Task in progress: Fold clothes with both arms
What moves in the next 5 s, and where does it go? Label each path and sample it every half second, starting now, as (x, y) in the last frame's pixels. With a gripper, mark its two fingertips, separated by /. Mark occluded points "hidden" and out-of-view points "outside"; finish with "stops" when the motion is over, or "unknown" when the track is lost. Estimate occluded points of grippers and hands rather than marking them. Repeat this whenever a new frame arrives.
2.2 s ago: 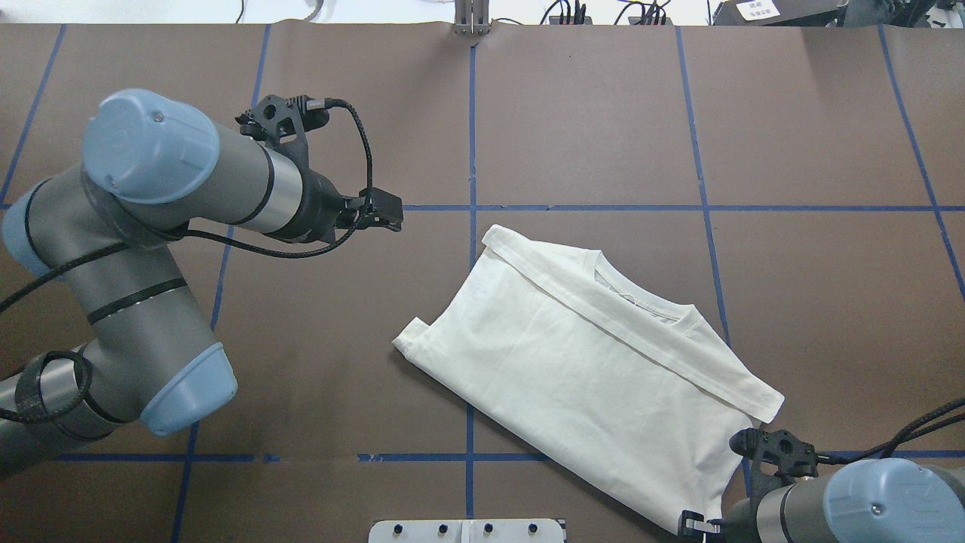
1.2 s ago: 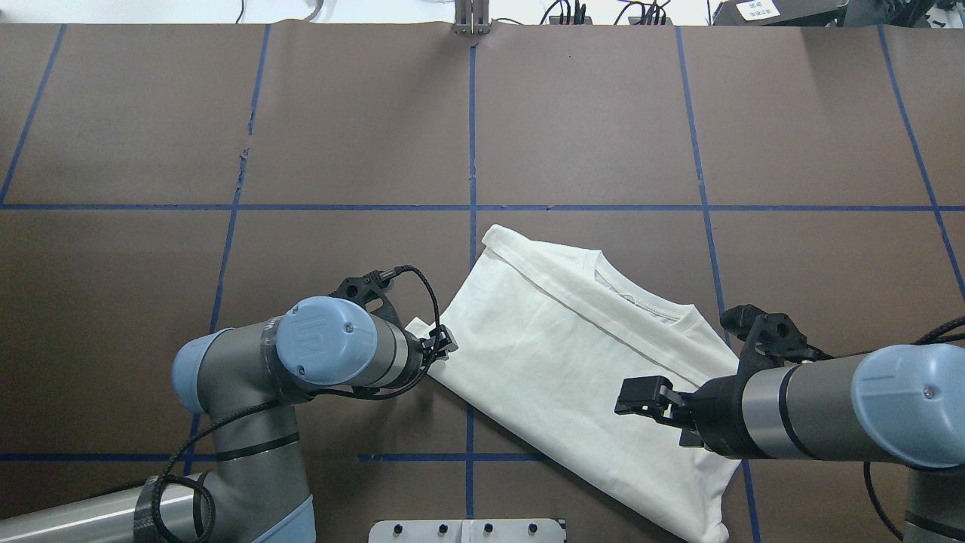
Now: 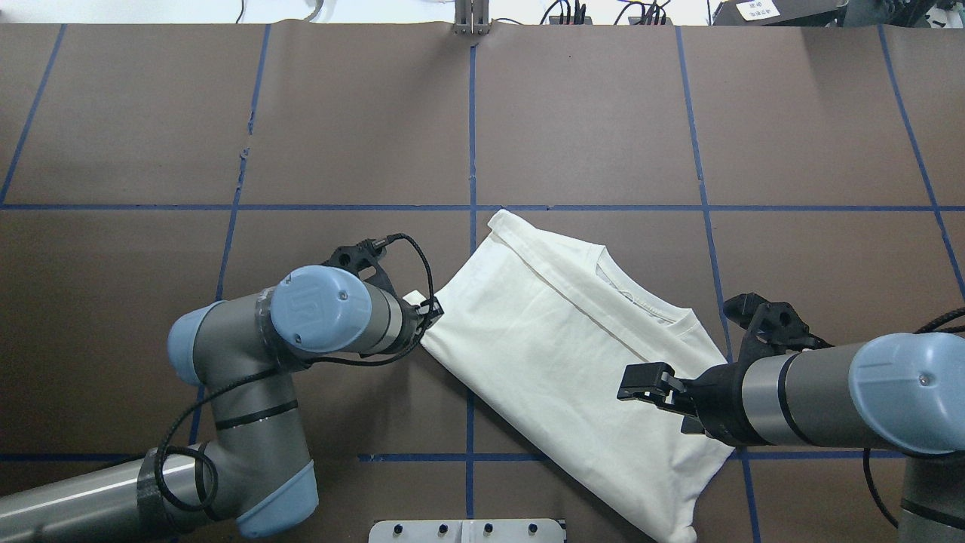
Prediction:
white T-shirt: (584, 363) (529, 330) (491, 272) (483, 257) stops
robot's left gripper: (417, 334)/(417, 333) (394, 232)/(395, 231) (408, 137)/(409, 137) (412, 124)/(413, 123) (402, 119)/(409, 118) (370, 121)/(415, 112) (333, 155)/(388, 146) (297, 183)/(356, 176) (297, 189)/(357, 182) (300, 195)/(359, 189) (301, 197)/(360, 191)
robot's right gripper: (621, 393)/(680, 423) (624, 389)/(682, 419) (625, 386)/(682, 417) (624, 384)/(681, 414) (615, 378)/(672, 408) (596, 375)/(657, 399) (521, 362)/(584, 374) (496, 363)/(557, 364) (503, 372)/(562, 363) (511, 377)/(568, 366) (518, 378)/(575, 368)

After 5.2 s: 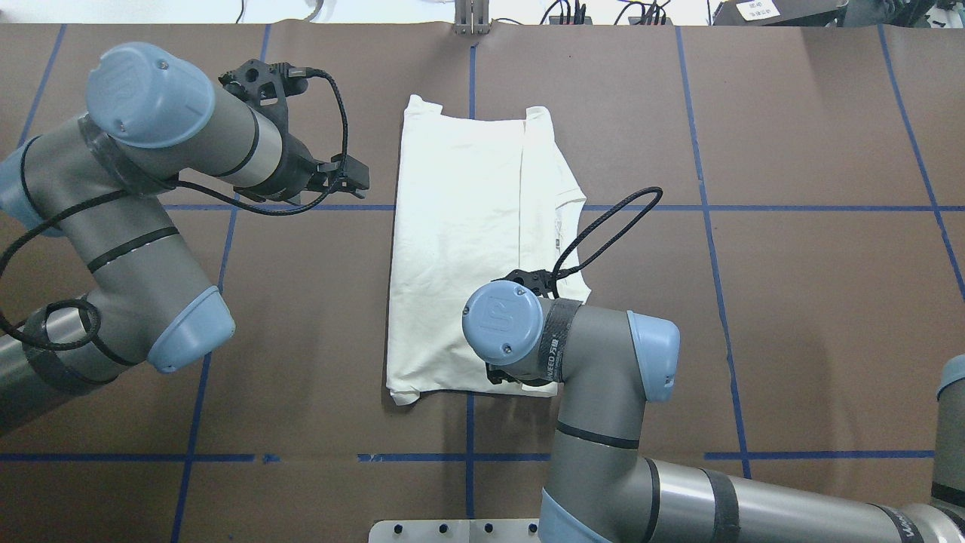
robot's left gripper: (301, 198)/(361, 192) (304, 198)/(364, 192) (309, 204)/(368, 199) (310, 207)/(369, 202) (311, 207)/(370, 202) (312, 207)/(371, 202) (315, 206)/(373, 201) (317, 206)/(375, 201) (318, 208)/(376, 202) (357, 282)/(414, 264) (393, 383)/(443, 357)
robot's right gripper: (522, 377)/(578, 367) (536, 370)/(592, 360) (571, 363)/(628, 351) (613, 356)/(672, 341) (571, 299)/(629, 287) (553, 250)/(606, 240) (560, 241)/(612, 231) (592, 230)/(644, 218) (599, 212)/(652, 199) (594, 215)/(651, 207) (601, 239)/(662, 237)

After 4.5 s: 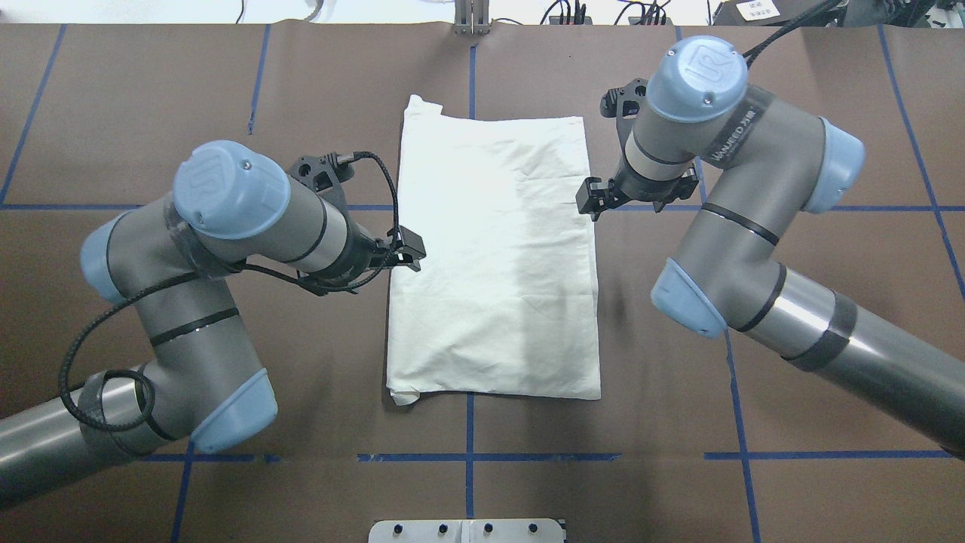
robot's left gripper: (359, 288)/(416, 268) (393, 387)/(443, 360) (385, 399)/(428, 375) (382, 392)/(418, 371) (392, 387)/(409, 377) (405, 382)/(407, 380) (408, 384)/(411, 383) stops
robot's right gripper: (595, 217)/(652, 209) (600, 239)/(662, 238) (595, 247)/(656, 247) (591, 254)/(653, 253) (592, 256)/(653, 255) (590, 259)/(651, 259) (561, 288)/(623, 304) (540, 335)/(596, 365) (539, 372)/(589, 410) stops

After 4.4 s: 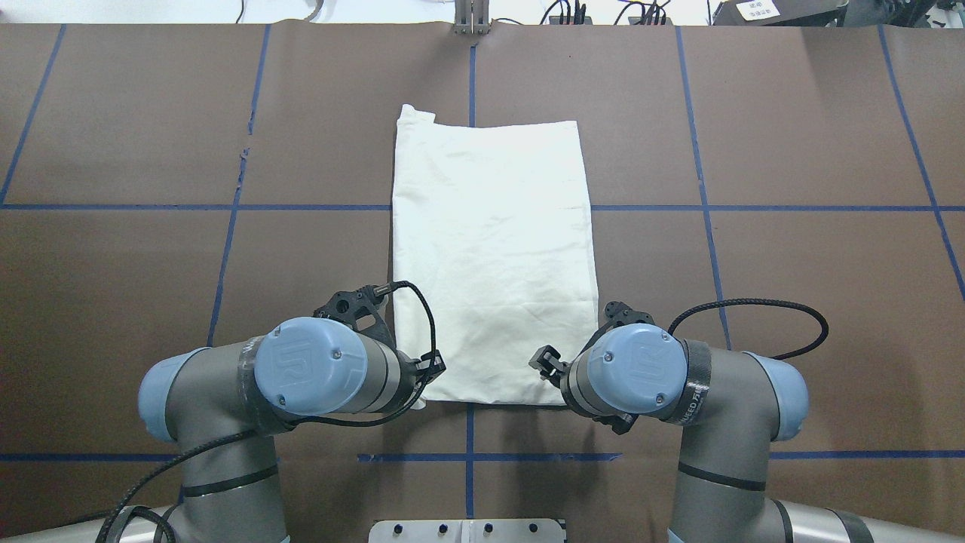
white T-shirt: (493, 264) (493, 264) (493, 264) (493, 264) (493, 264) (492, 261) (487, 284) (482, 313) (477, 320) (478, 291) (481, 278)
robot's left gripper: (414, 385)/(416, 384) (412, 386)/(415, 385) (412, 386)/(415, 384) (413, 386)/(416, 384) (413, 386)/(416, 384) (415, 385)/(418, 384) (423, 414)/(426, 413) (402, 465)/(405, 464) (402, 417)/(405, 416) (408, 309)/(411, 308) (410, 262)/(413, 260)
robot's right gripper: (547, 376)/(595, 413) (547, 375)/(594, 411) (541, 374)/(588, 410) (545, 377)/(582, 405) (553, 382)/(562, 389) (542, 367)/(544, 368) (541, 398)/(543, 399) (536, 449)/(538, 450) (537, 397)/(539, 399) (539, 325)/(540, 326) (536, 266)/(538, 268)

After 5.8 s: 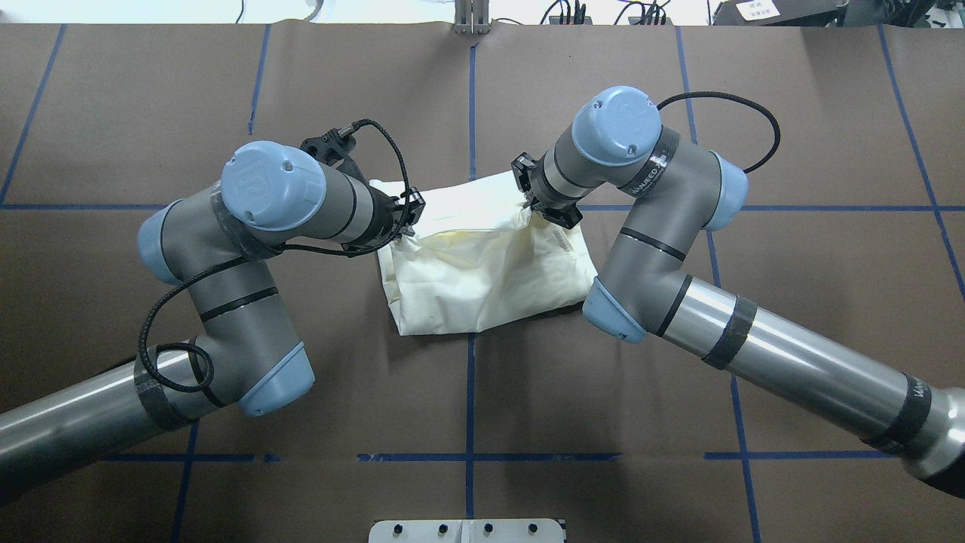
white T-shirt: (484, 255) (485, 244) (482, 241) (474, 232) stops
robot's left gripper: (406, 232)/(408, 230) (408, 225)/(410, 224) (402, 211)/(405, 209) (356, 172)/(386, 154) (374, 212)/(419, 185) (397, 250)/(439, 219) (406, 282)/(449, 252) (398, 300)/(442, 273) (391, 304)/(434, 277) (387, 280)/(431, 252) (322, 206)/(371, 184)
robot's right gripper: (529, 206)/(531, 207) (530, 187)/(531, 189) (525, 181)/(528, 184) (541, 132)/(573, 167) (543, 124)/(581, 164) (565, 113)/(607, 150) (571, 112)/(615, 148) (572, 112)/(616, 147) (574, 111)/(617, 146) (603, 111)/(649, 145) (717, 126)/(775, 147)

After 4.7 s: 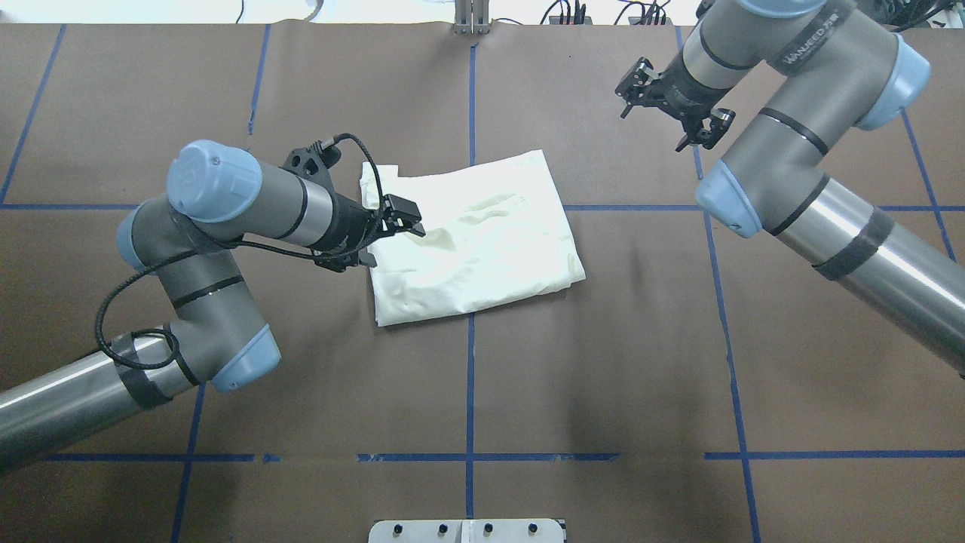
robot's left gripper: (376, 259)/(420, 231) (276, 177)/(327, 160) (81, 88)/(145, 98) outside outside outside outside outside stops
robot's right gripper: (628, 116)/(678, 146) (774, 130)/(835, 145) (946, 163)/outside outside outside outside outside outside outside outside outside

